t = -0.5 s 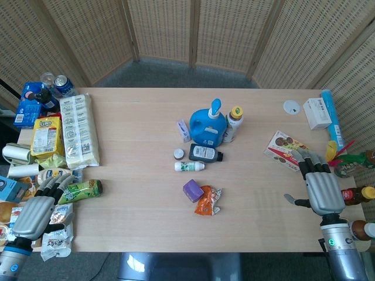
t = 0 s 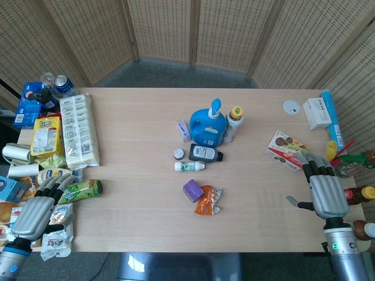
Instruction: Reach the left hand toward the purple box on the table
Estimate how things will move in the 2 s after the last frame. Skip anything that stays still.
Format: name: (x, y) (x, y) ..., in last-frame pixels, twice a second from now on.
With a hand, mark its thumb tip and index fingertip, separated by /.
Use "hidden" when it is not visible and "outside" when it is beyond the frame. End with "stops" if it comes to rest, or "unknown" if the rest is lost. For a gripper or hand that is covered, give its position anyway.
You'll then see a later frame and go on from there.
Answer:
left robot hand: (74, 214)/(74, 177) (91, 207)/(99, 172) (134, 203)/(150, 173) (163, 203)/(184, 176) (180, 203)/(201, 179)
right robot hand: (288, 197)/(298, 153) (291, 196)/(302, 152) (292, 187)/(301, 142) (299, 187)/(310, 141) (312, 189)/(329, 143)

